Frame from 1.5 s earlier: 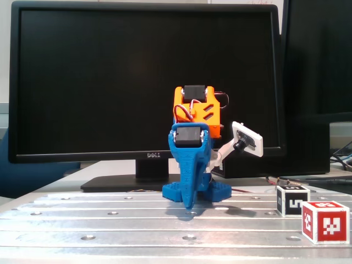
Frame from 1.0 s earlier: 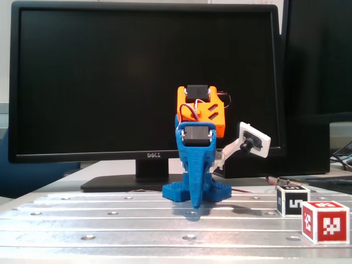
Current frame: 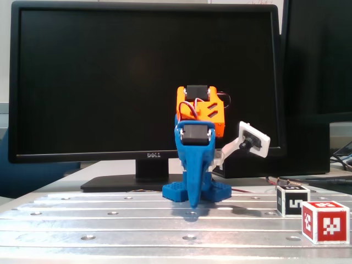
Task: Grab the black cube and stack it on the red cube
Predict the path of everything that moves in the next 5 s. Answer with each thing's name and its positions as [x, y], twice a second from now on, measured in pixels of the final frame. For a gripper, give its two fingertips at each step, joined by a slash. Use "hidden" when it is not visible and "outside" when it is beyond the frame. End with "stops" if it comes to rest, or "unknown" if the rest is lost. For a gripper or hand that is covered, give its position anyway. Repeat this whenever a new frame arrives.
blue gripper: [194, 205]/[194, 207] [196, 191]/[196, 194] [199, 177]/[199, 180] [231, 169]/[232, 171] [271, 162]/[272, 163] [281, 166]/[282, 167] [292, 172]/[294, 173] [287, 179]/[288, 180] [288, 182]/[289, 183] [289, 183]/[298, 186] [289, 183]/[302, 187]

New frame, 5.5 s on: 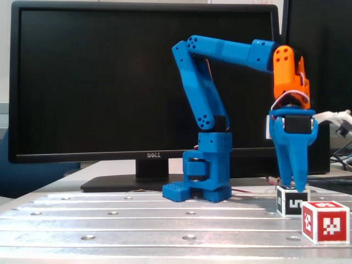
black cube: [293, 201] [293, 201] [293, 201] [293, 201] [293, 201] [293, 200] [293, 200] [293, 197] [297, 183] [300, 173] [304, 165]
blue gripper: [287, 186]/[300, 192] [285, 202]/[302, 211] [288, 202]/[305, 210] [287, 202]/[304, 210] [284, 202]/[302, 211] [285, 202]/[299, 212] [286, 203]/[295, 212] [286, 200]/[295, 209] [289, 187]/[300, 194] [291, 178]/[304, 185] [293, 170]/[307, 178]

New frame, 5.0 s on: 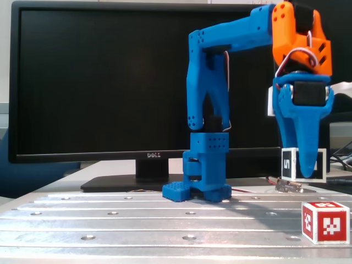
black cube: [304, 165] [311, 174] [320, 177] [325, 177] [324, 179] [323, 188] stops
blue gripper: [293, 170]/[307, 178] [301, 180]/[315, 188] [309, 183]/[325, 192] [313, 183]/[329, 191] [313, 185]/[329, 193] [312, 193]/[328, 203] [312, 193]/[331, 203] [309, 185]/[337, 193] [302, 163]/[330, 168] [270, 152]/[295, 158] [233, 167]/[245, 167]

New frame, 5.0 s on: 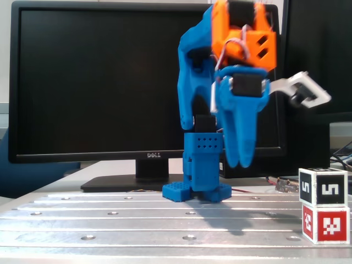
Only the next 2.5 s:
blue gripper: [233, 167]/[245, 167] [215, 180]/[221, 182] [201, 190]/[202, 194] [190, 197]/[190, 200] [191, 203]/[191, 206] [190, 207]/[190, 210]

